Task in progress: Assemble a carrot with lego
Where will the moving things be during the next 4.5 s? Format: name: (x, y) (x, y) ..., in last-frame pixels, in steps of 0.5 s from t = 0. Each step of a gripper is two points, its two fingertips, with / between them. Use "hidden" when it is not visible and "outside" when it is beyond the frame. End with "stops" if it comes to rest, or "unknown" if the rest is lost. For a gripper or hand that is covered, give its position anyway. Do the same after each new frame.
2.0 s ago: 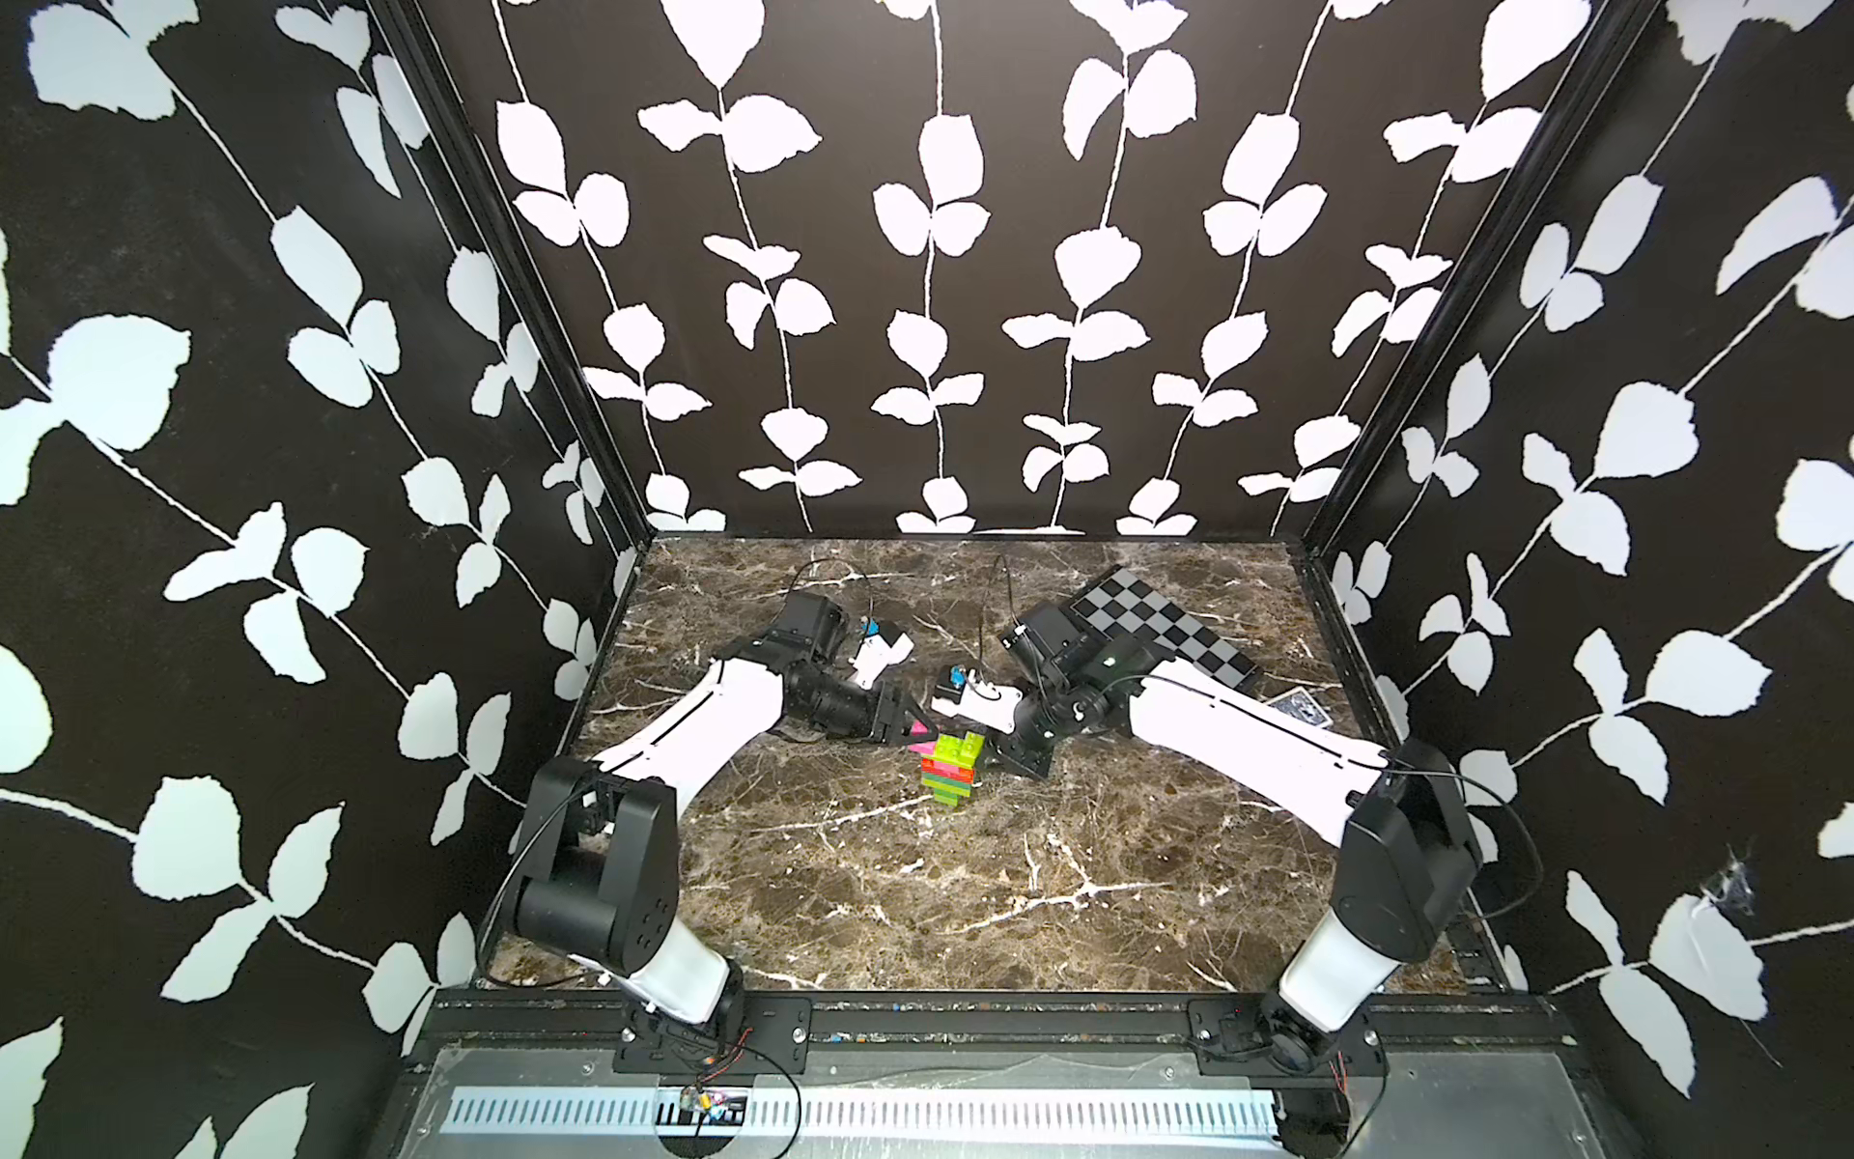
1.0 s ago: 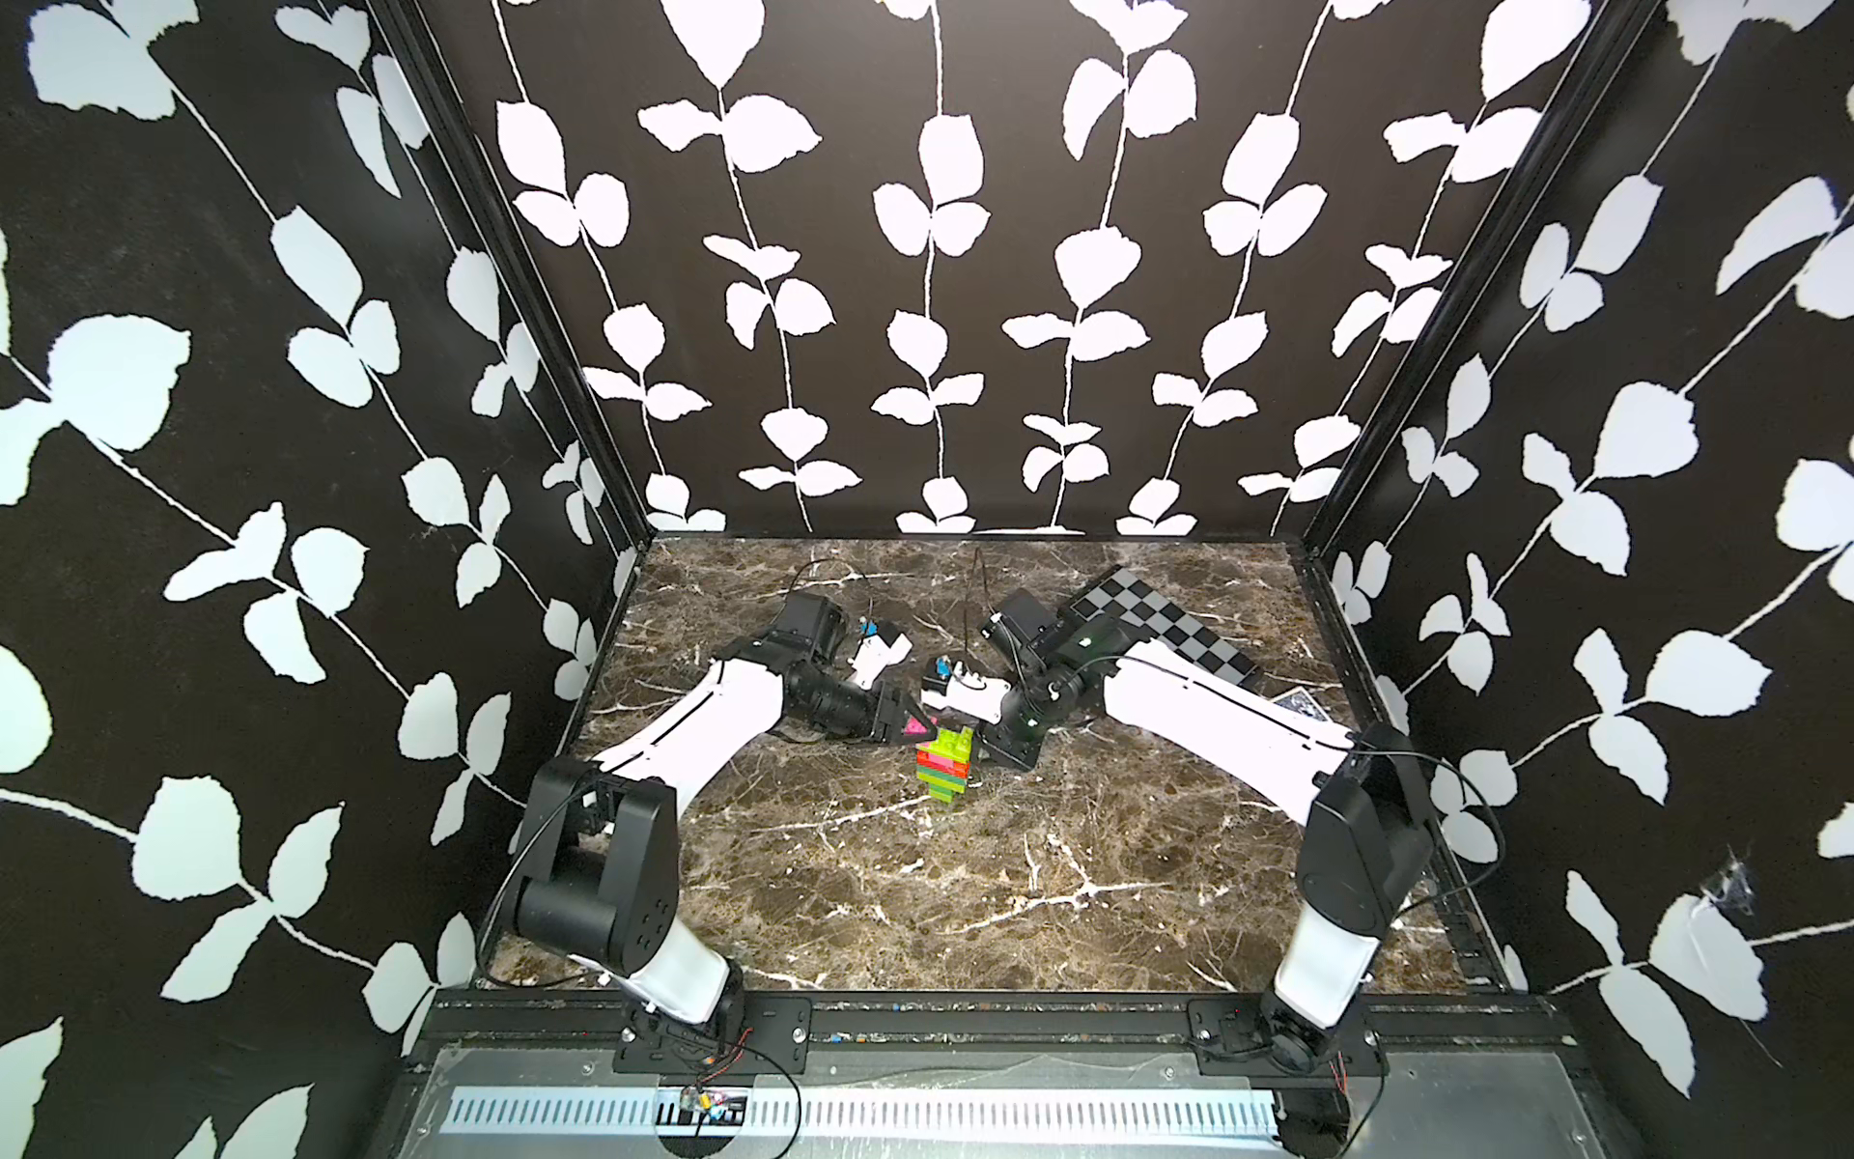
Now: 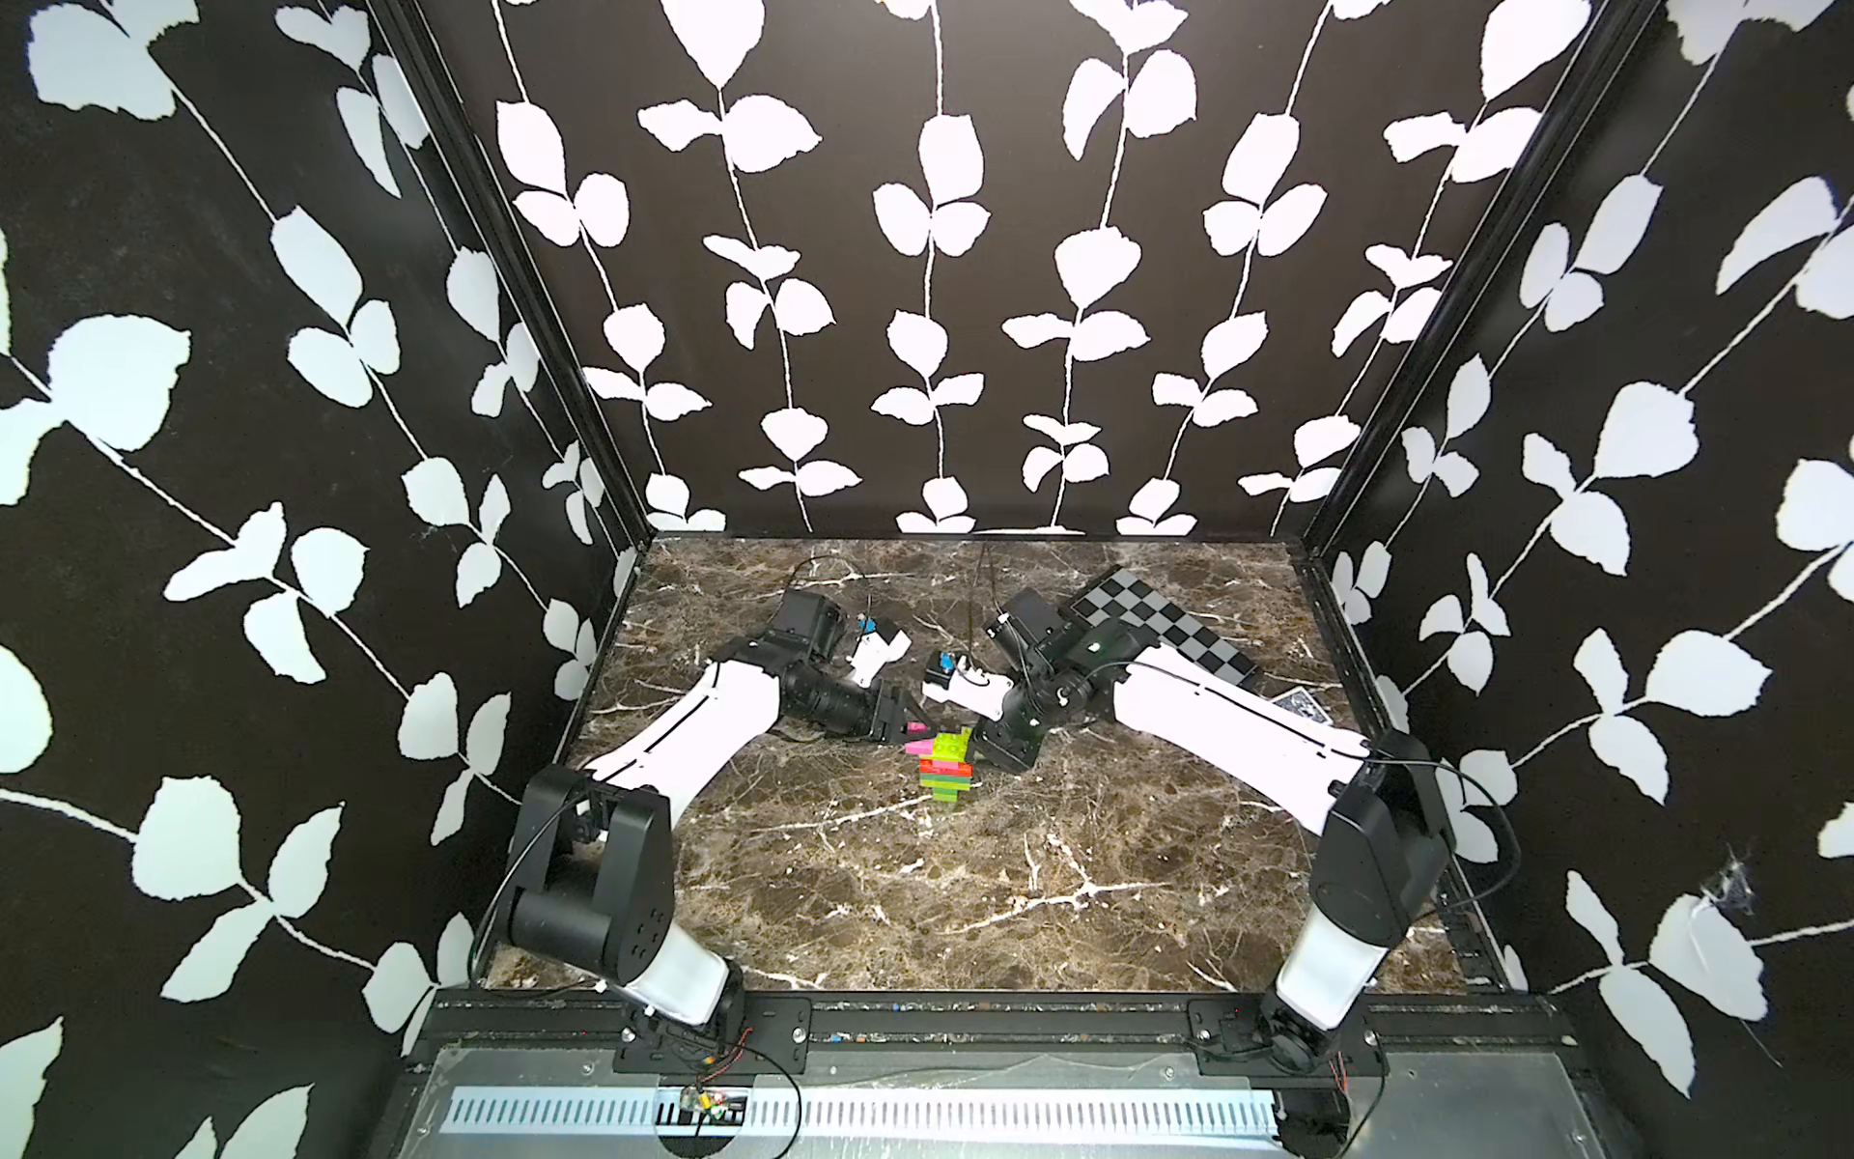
pink lego brick: (918, 736) (918, 738) (918, 739) (918, 739) (971, 707) (975, 701) (980, 708) stops
lime green lego brick: (959, 745) (955, 745) (950, 745) (944, 748) (997, 733) (1001, 735) (1011, 745) stops
robot's left gripper: (908, 734)/(933, 732) (900, 723)/(927, 722) (855, 682)/(884, 679) (855, 683)/(884, 680) (861, 694)/(888, 689) (893, 704)/(918, 696) (909, 697)/(933, 690) (904, 703)/(931, 699) (773, 656)/(831, 661) (738, 700)/(799, 709)
robot's right gripper: (969, 763)/(982, 730) (957, 762)/(979, 705) (941, 784)/(954, 731) (938, 768)/(944, 745) (972, 745)/(983, 735) (969, 726)/(981, 731) (972, 723)/(992, 739) (994, 734)/(1029, 747) (1126, 681)/(1198, 678) (1241, 706)/(1319, 723)

